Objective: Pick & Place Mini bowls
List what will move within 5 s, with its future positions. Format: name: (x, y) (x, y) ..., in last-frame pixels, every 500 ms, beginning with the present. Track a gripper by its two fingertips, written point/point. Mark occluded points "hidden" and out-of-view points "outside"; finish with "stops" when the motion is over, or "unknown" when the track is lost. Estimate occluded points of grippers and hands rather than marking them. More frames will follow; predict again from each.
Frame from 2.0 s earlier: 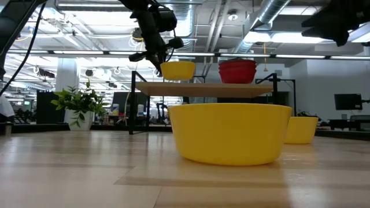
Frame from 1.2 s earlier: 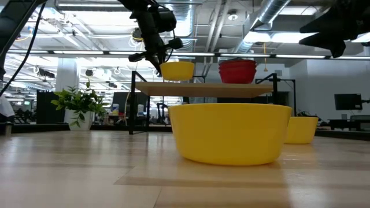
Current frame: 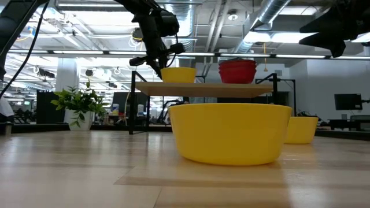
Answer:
yellow mini bowl: (230, 133) (230, 133) (230, 133) (230, 133) (230, 133) (230, 133) (230, 133) (211, 82) (192, 31) (185, 22) (181, 24)
robot's left gripper: (163, 81)/(163, 81) (161, 81)/(165, 80) (162, 53)/(167, 50) (163, 48)/(169, 42) (164, 58)/(177, 38) (167, 107)/(188, 88) (169, 117)/(191, 101) (166, 139)/(183, 130) (175, 82)/(175, 82) (156, 7)/(156, 7) (161, 15)/(161, 15)
robot's right gripper: (300, 32)/(299, 42) (300, 32)/(299, 42) (300, 32)/(299, 42) (301, 30)/(299, 40) (301, 27)/(299, 38) (302, 27)/(299, 37) (302, 26)/(300, 37) (302, 25)/(299, 36) (302, 25)/(299, 36) (302, 25)/(299, 36) (302, 21)/(299, 33)

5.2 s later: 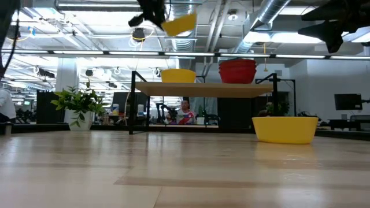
yellow mini bowl: (179, 25) (175, 58) (176, 62) (176, 65) (176, 68) (177, 70) (178, 73) stops
robot's left gripper: (166, 32)/(166, 32) (162, 62)/(162, 62) (162, 68)/(162, 68) (164, 67)/(164, 67) (161, 72)/(161, 72) (162, 72)/(163, 72) (163, 73)/(168, 71) (166, 55)/(171, 51) (164, 27)/(169, 21) (154, 26)/(157, 17) (143, 29)/(143, 19)
robot's right gripper: (302, 20)/(299, 32) (302, 20)/(298, 32) (301, 20)/(298, 32) (301, 20)/(298, 32) (301, 20)/(298, 32) (301, 20)/(298, 32) (301, 20)/(298, 32) (302, 20)/(298, 31) (301, 7)/(298, 21) outside/(297, 3) outside

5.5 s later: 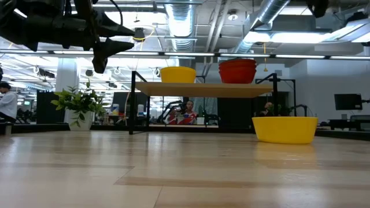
yellow mini bowl: (285, 130) (285, 130) (285, 130) (285, 130) (285, 130) (286, 130) (286, 130) (280, 121) (246, 71) (228, 32) (216, 6)
robot's left gripper: (135, 45)/(134, 34) (133, 49)/(131, 38) (133, 47)/(131, 37) (133, 44)/(130, 33) (133, 42)/(130, 31) (133, 42)/(130, 31) (133, 42)/(130, 31) (133, 42)/(130, 32) (137, 25)/(135, 14) outside outside
robot's right gripper: outside (310, 34)/(316, 47) (313, 61)/(332, 68) (306, 99)/(324, 103) (298, 119)/(313, 123) (305, 122)/(311, 124) (303, 124)/(310, 126) (307, 129)/(307, 129) (262, 82)/(262, 82) (236, 23)/(236, 23) outside

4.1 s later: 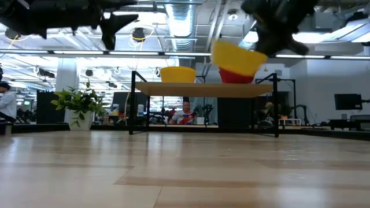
yellow mini bowl: (238, 58) (226, 26) (213, 7) (198, 10) (184, 13) (175, 15) (175, 14) (174, 12) (171, 15) (168, 22) (174, 22)
robot's left gripper: (139, 17)/(136, 5) outside outside outside (157, 4)/(167, 0) (157, 3)/(162, 0) (156, 7)/(161, 6) (158, 8)/(159, 7) (158, 8)/(159, 8) (155, 19)/(155, 19) (161, 23)/(161, 23)
robot's right gripper: (253, 67)/(253, 67) (233, 16)/(233, 16) outside outside outside (186, 1)/(186, 1) (185, 0)/(185, 0) outside outside outside outside

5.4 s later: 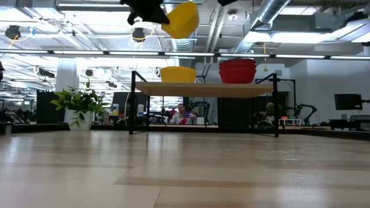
yellow mini bowl: (181, 20) (181, 37) (180, 49) (180, 61) (179, 63) (179, 65) (178, 68) (178, 69) (178, 71) stops
robot's left gripper: (168, 23)/(168, 23) (170, 39)/(170, 39) (168, 58)/(168, 58) (167, 63)/(168, 63) (165, 67)/(165, 67) (163, 67)/(164, 67) (164, 69)/(165, 69) (164, 70)/(164, 70) (162, 71)/(166, 70) (170, 58)/(174, 56) (170, 69)/(174, 67)
robot's right gripper: (220, 2)/(222, 4) outside/(234, 1) outside (268, 7)/(267, 13) stops

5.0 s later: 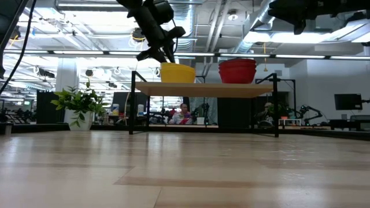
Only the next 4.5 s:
robot's left gripper: (170, 69)/(174, 67) (166, 75)/(171, 73) (169, 45)/(173, 42) (149, 17)/(149, 16) (121, 17)/(121, 15) (99, 18)/(98, 16) (95, 33)/(94, 30) (97, 38)/(96, 35) (98, 41)/(96, 38) (98, 36)/(97, 33)
robot's right gripper: (269, 7)/(268, 12) (269, 7)/(268, 12) (269, 7)/(268, 13) (281, 16)/(282, 21) (288, 26)/(287, 32) (288, 28)/(287, 35) (294, 41)/(292, 47) (290, 60)/(289, 66) stops

